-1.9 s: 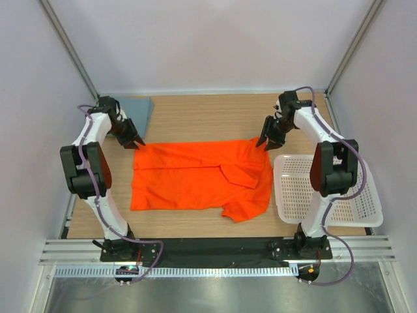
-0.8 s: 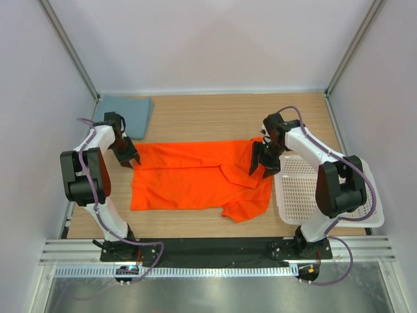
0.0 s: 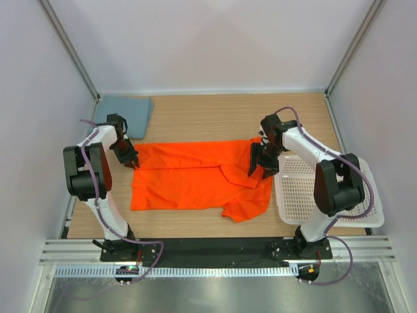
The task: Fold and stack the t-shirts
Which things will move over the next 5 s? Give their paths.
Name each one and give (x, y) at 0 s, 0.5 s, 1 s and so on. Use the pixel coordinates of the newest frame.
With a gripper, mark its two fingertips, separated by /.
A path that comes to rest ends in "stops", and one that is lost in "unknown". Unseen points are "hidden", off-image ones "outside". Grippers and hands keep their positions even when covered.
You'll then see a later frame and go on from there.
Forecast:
robot's left gripper: (136, 168)/(138, 166) (136, 167)/(138, 166) (136, 164)/(136, 164) (136, 161)/(136, 161) (137, 132)/(137, 132) (141, 133)/(142, 132) (138, 150)/(139, 150) (138, 158)/(139, 158) (139, 163)/(140, 163) (139, 165)/(141, 164) (135, 155)/(140, 152)
robot's right gripper: (249, 175)/(262, 178) (248, 180)/(261, 183) (247, 182)/(256, 184) (251, 174)/(251, 174) (255, 120)/(255, 120) (251, 121)/(251, 121) (257, 143)/(257, 143) (261, 152)/(261, 152) (262, 159)/(262, 159) (263, 162)/(263, 162) (259, 151)/(269, 153)

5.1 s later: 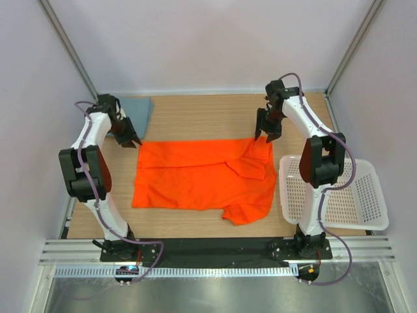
robot's left gripper: (138, 146)/(142, 144) (150, 156)/(152, 154) (140, 161)/(142, 159) (140, 161)/(142, 159) (140, 161)/(142, 159) (140, 161)/(142, 159) (138, 160)/(141, 157) (145, 156)/(148, 154) (163, 159)/(166, 157) stops
robot's right gripper: (256, 140)/(266, 142) (252, 140)/(263, 142) (251, 143)/(262, 145) (253, 133)/(261, 135) (253, 131)/(256, 132) (261, 137)/(261, 137) (260, 135)/(266, 137) (246, 155)/(256, 158) (221, 170)/(232, 168) (229, 165)/(230, 165) (221, 152)/(226, 152)

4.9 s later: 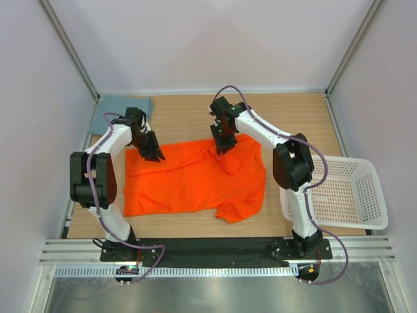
orange t-shirt: (199, 178) (199, 178) (199, 178) (199, 178) (199, 178) (199, 178) (198, 178) (197, 179) (197, 179) (197, 179) (196, 164)
robot's left gripper: (161, 160)/(164, 158) (160, 158)/(164, 156) (156, 158)/(160, 156) (151, 158)/(155, 156) (148, 162)/(151, 160) (148, 165)/(150, 163) (147, 165)/(150, 163) (147, 165)/(150, 163) (145, 161)/(148, 159) (143, 161)/(146, 159) (143, 150)/(147, 148)
robot's right gripper: (219, 154)/(223, 153) (230, 154)/(237, 153) (229, 175)/(236, 175) (229, 173)/(234, 173) (230, 175)/(233, 174) (237, 169)/(237, 169) (248, 168)/(248, 168) (252, 180)/(255, 179) (233, 160)/(241, 159) (238, 152)/(249, 152) (237, 137)/(247, 137)

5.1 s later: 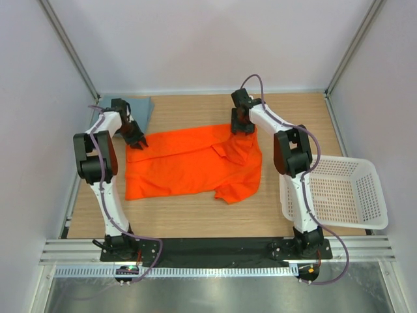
robot's left gripper: (143, 148)/(147, 146) (134, 146)/(142, 140) (135, 191)/(141, 185) (127, 197)/(133, 188) (126, 199)/(131, 191) (126, 195)/(131, 187) (127, 194)/(132, 186) (128, 193)/(133, 186) (127, 191)/(131, 183) (125, 189)/(130, 181) (125, 188)/(130, 180)
robot's right gripper: (236, 134)/(246, 134) (241, 136)/(255, 137) (237, 197)/(250, 194) (238, 200)/(250, 198) (234, 197)/(239, 197) (223, 166)/(223, 166) (229, 168)/(237, 167) (238, 199)/(250, 199) (235, 192)/(237, 192) (227, 165)/(227, 165) (224, 152)/(232, 152)

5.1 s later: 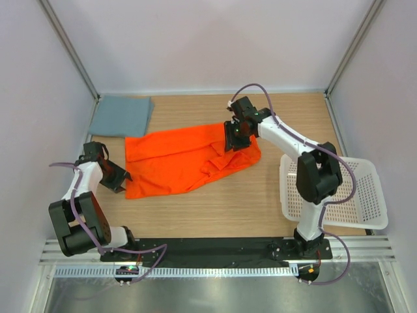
robot's left gripper: (125, 188)/(130, 180) (125, 188)/(130, 180) (126, 189)/(131, 181) (126, 190)/(131, 183) (127, 191)/(132, 184) (122, 194)/(127, 186) (124, 203)/(129, 194) (127, 202)/(128, 199) (130, 203)/(130, 203) (126, 194)/(126, 194) (126, 176)/(126, 176)
robot's right gripper: (226, 151)/(234, 150) (219, 168)/(227, 168) (217, 169)/(223, 169) (219, 165)/(219, 165) (225, 165)/(225, 165) (229, 165)/(229, 165) (233, 166)/(233, 166) (240, 169)/(240, 169) (252, 191)/(252, 191) (252, 155)/(252, 155) (247, 137)/(247, 137)

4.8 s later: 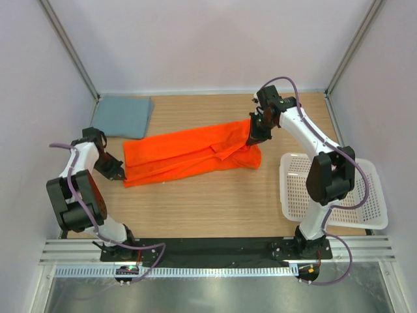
orange t-shirt: (192, 153) (193, 151) (193, 149) (194, 148) (194, 147) (194, 146) (194, 145) (194, 145) (194, 145) (194, 148) (200, 148)
robot's left gripper: (125, 179)/(125, 179) (126, 169)/(126, 169) (128, 165)/(128, 165) (130, 164)/(130, 164) (129, 162)/(129, 162) (129, 161)/(129, 161) (129, 160)/(130, 159) (127, 142)/(131, 139) (148, 154)/(151, 153) (151, 167)/(154, 167) (170, 175)/(175, 175)
robot's right gripper: (249, 144)/(249, 144) (246, 136)/(246, 136) (242, 129)/(242, 129) (241, 128)/(241, 128) (239, 127)/(239, 127) (234, 119)/(234, 119) (235, 122)/(239, 124) (239, 125)/(248, 127) (225, 141)/(234, 142) (236, 144)/(246, 144) (240, 125)/(250, 125)

